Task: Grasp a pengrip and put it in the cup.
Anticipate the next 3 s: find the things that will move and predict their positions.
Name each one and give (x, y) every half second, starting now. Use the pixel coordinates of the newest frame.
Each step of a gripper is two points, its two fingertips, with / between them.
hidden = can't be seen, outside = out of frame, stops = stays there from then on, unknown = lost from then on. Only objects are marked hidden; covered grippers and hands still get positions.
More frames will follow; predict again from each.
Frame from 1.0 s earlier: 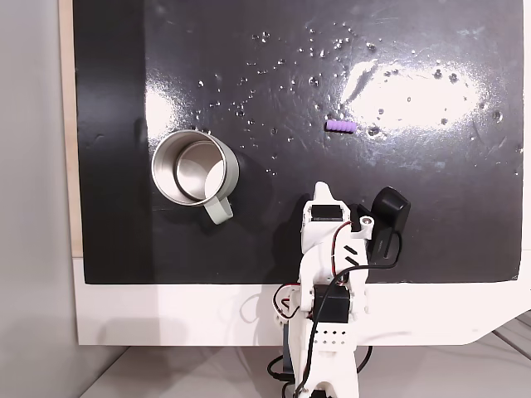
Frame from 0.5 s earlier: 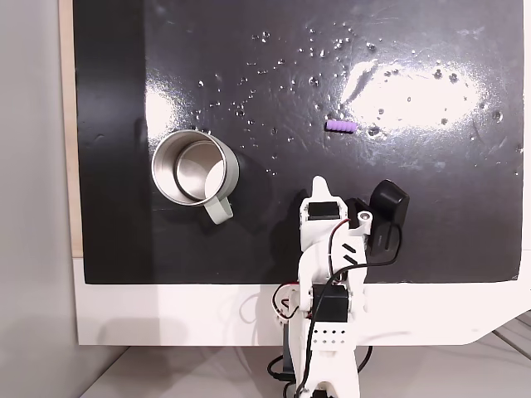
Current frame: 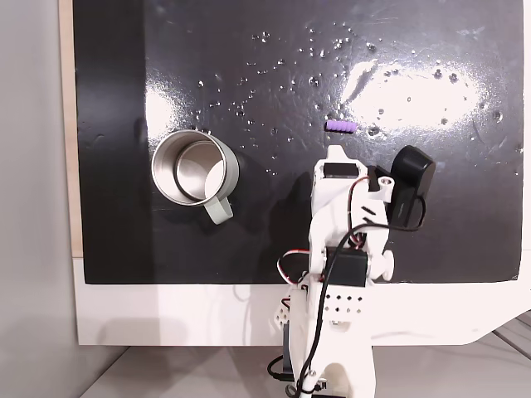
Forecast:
gripper: (338, 155)/(338, 155) (361, 136)/(368, 114) (349, 137)/(355, 116) (346, 136)/(347, 133) (342, 134)/(343, 134) (280, 130)/(280, 129) (212, 142)/(211, 141)

